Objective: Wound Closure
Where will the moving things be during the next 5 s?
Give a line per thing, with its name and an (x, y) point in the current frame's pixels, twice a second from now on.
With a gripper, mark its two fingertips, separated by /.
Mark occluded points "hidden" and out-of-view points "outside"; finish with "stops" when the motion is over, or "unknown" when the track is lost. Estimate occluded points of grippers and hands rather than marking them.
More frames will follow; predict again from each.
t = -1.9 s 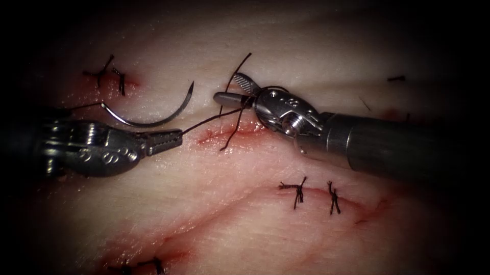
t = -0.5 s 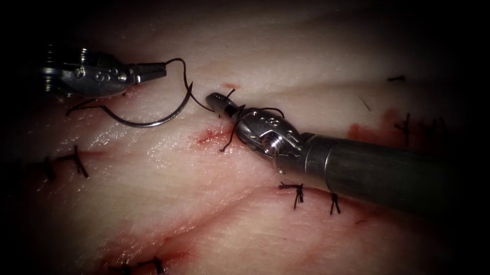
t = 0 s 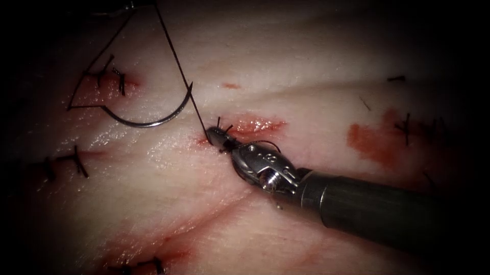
curved suture needle: (152, 115) (149, 97) (155, 77) (145, 62) (139, 50) (141, 45) (122, 32) (116, 29) (110, 21) (103, 11) hidden
black suture thread: (157, 73) (165, 72) (182, 70) (188, 75) (194, 78) (198, 79) (201, 79) (202, 82) (202, 85) (200, 87) (207, 92)
right gripper: (207, 134)/(210, 129) (217, 143)/(220, 137) (208, 133)/(211, 128) (212, 143)/(215, 138) (215, 150)/(219, 145) (220, 147)/(224, 141) (220, 150)/(224, 145) (225, 162)/(229, 157) (223, 171)/(227, 165) (218, 175)/(222, 170) (222, 177)/(233, 160)

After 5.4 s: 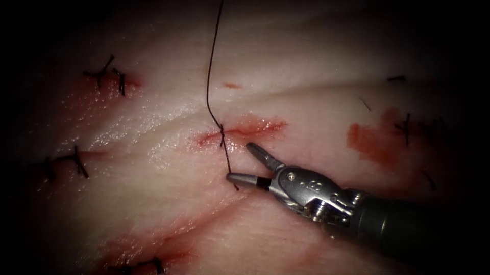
curved suture needle: hidden hidden hidden (119, 40) (119, 37) hidden hidden (119, 37) (119, 39) (119, 41) (127, 68)
black suture thread: (217, 98) (216, 95) (215, 93) (209, 95) (194, 104) (193, 105) (193, 108) (194, 116) (190, 124) (185, 133) (186, 149)
left gripper: outside outside outside (176, 70)/(177, 79) (193, 61)/(194, 69) (185, 36)/(186, 44) (177, 30)/(178, 39) (168, 40)/(169, 49) (163, 85)/(164, 93) (158, 137)/(159, 146) (155, 168)/(157, 177)
right gripper: (227, 177)/(248, 144) (226, 133)/(240, 111) (225, 90)/(232, 77) (212, 80)/(214, 74) (180, 122)/(180, 116) (194, 173)/(193, 167) (222, 199)/(207, 169) (238, 203)/(216, 171) (233, 187)/(217, 165) (223, 169)/(216, 156) (216, 150)/(214, 144)

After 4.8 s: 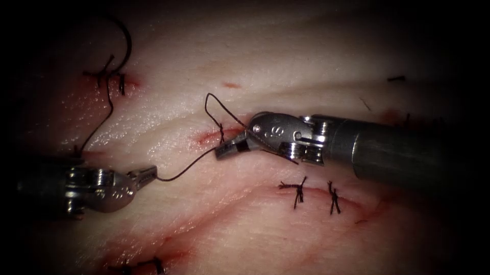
curved suture needle: (119, 43) (138, 106) (154, 168) (158, 214) (152, 225) stops
black suture thread: (182, 137) (191, 167) (201, 190) (212, 185) (210, 183) (216, 183) (219, 208) (231, 209) (206, 207) (190, 202) (202, 199)
left gripper: (155, 168)/(157, 177) outside outside outside outside outside (186, 185)/(198, 211) (209, 175)/(226, 245) (163, 175)/(151, 257) (143, 152)/(111, 221) (133, 145)/(111, 192)
right gripper: (217, 157)/(215, 151) (215, 140)/(213, 134) (212, 125)/(210, 119) (209, 117)/(206, 112) (207, 111)/(205, 106) (205, 113)/(204, 107) (205, 117)/(203, 112) (203, 120)/(201, 115) (202, 123)/(200, 117) (200, 126)/(198, 120) (198, 129)/(197, 123)

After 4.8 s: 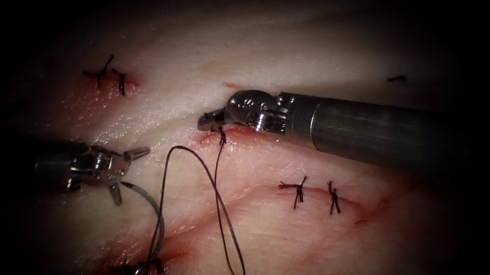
black suture thread: (201, 199) (203, 200) (207, 202) (211, 203) (214, 203) (218, 203) (224, 198) (232, 189) (218, 183) (183, 178) (147, 173)
left gripper: (149, 150)/(119, 204) (108, 137)/(97, 174) (167, 178)/(155, 212) (226, 219)/(213, 249) (242, 239)/(233, 261) (248, 254)/(243, 268) (251, 264)/(250, 271) outside outside outside outside
right gripper: (199, 128)/(198, 122) (198, 130)/(197, 124) (198, 130)/(197, 123) (199, 129)/(197, 123) (199, 128)/(197, 122) (198, 127)/(197, 121) (198, 121)/(198, 115) (200, 107)/(199, 102) (199, 100)/(199, 95) stops

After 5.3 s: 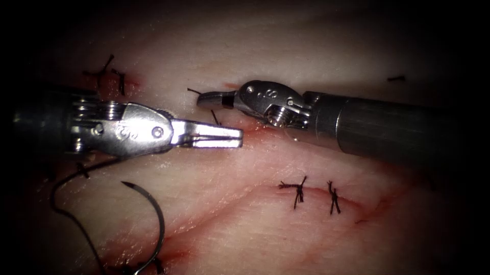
black suture thread: (126, 170) (132, 141) (137, 131) (138, 133) (142, 136) (146, 139) (145, 141) (142, 141) (139, 141) (140, 138) (150, 130)
left gripper: (243, 134)/(242, 144) (229, 85)/(229, 95) (214, 69)/(215, 78) (209, 80)/(210, 88) (209, 99)/(211, 107) (210, 118)/(211, 126) (207, 125)/(209, 132) (203, 123)/(204, 130) (198, 120)/(200, 128) (186, 103)/(188, 110) (182, 58)/(183, 65)
right gripper: (198, 105)/(198, 99) (185, 115)/(185, 110) (177, 127)/(177, 122) (179, 121)/(180, 115) (188, 104)/(190, 99) (196, 88)/(200, 82) (196, 85)/(200, 80) (191, 92)/(195, 87) (187, 99)/(190, 94) (205, 90)/(208, 85) (202, 112)/(205, 106)

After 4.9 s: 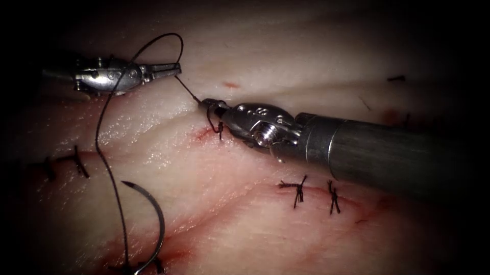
black suture thread: (147, 131) (162, 127) (164, 124) (162, 125) (153, 125) (170, 124) (171, 124) (173, 124) (178, 124) (222, 168) (262, 234)
left gripper: (180, 65)/(181, 72) (189, 30)/(189, 37) outside outside outside (198, 0)/(200, 0) (202, 0)/(204, 0) (207, 0)/(209, 1) (221, 0)/(224, 2) (293, 68)/(296, 79) (321, 202)/(321, 210)
right gripper: (199, 107)/(202, 102) (212, 131)/(214, 126) (221, 144)/(224, 140) (209, 161)/(211, 156) (204, 162)/(207, 157) (212, 157)/(229, 124) (207, 126)/(227, 95) (180, 115)/(200, 85) (180, 101)/(183, 95) (272, 108)/(290, 76) (316, 93)/(331, 67)

